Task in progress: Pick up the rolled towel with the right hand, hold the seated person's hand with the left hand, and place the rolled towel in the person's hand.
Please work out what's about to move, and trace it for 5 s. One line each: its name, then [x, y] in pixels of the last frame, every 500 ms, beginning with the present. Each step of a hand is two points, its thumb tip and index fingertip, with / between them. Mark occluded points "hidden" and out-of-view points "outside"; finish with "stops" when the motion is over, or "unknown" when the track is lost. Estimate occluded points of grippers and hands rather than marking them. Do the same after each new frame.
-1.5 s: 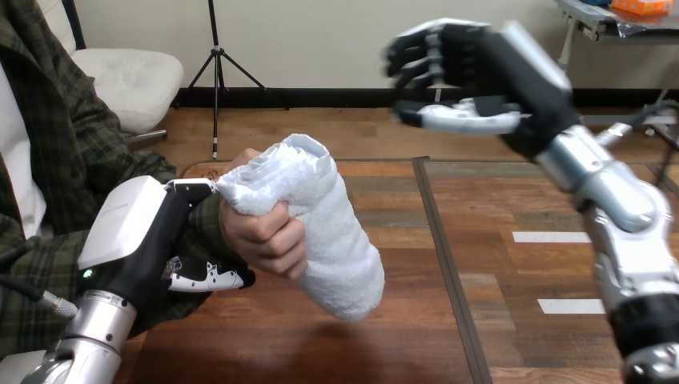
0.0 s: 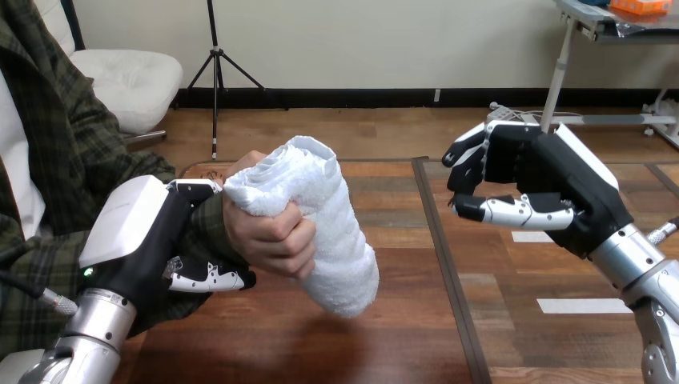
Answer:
left robot hand: [254, 279]/[223, 189] [254, 280]/[224, 190] [255, 282]/[225, 191] [256, 281]/[226, 190] [257, 280]/[226, 189] [257, 280]/[226, 189] [257, 281]/[226, 190] [256, 281]/[225, 190] [256, 282]/[225, 190] [257, 284]/[228, 185] [261, 286]/[233, 172]
right robot hand: [450, 205]/[445, 162] [457, 207]/[447, 167] [465, 210]/[450, 171] [468, 213]/[451, 174] [467, 216]/[450, 177] [467, 219]/[449, 178] [464, 226]/[446, 182] [463, 229]/[445, 184] [463, 230]/[444, 185] stops

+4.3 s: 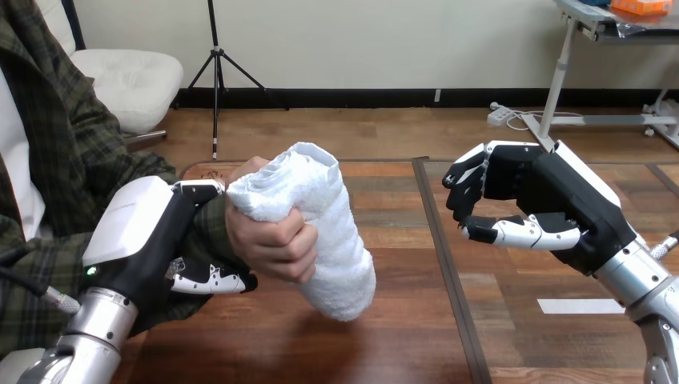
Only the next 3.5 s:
rolled white towel: [313, 229] [309, 233] [310, 238] [305, 228] [274, 191] [251, 181] [229, 178] [160, 187]
left robot hand: [256, 283]/[225, 190] [259, 285]/[233, 178] [265, 290]/[229, 163] [269, 292]/[222, 164] [275, 278]/[210, 143] [293, 279]/[214, 133] [327, 312]/[248, 133] [349, 346]/[286, 161]
right robot hand: [463, 230]/[443, 185] [463, 234]/[443, 188] [463, 238]/[442, 192] [462, 243]/[441, 198] [461, 250]/[439, 205] [457, 257]/[434, 210] [443, 267]/[422, 216] [417, 282]/[397, 231]
human hand on the right: [266, 162]/[298, 211] [263, 166]/[295, 215] [265, 172]/[298, 219] [259, 177]/[301, 212] [241, 169]/[297, 203] [239, 169]/[290, 203] [217, 182]/[260, 211] [184, 228]/[205, 234]
human hand on the left: outside outside [215, 178]/[242, 194] [215, 177]/[244, 189] [204, 172]/[237, 180] [198, 165]/[234, 180] outside [199, 146]/[256, 170]

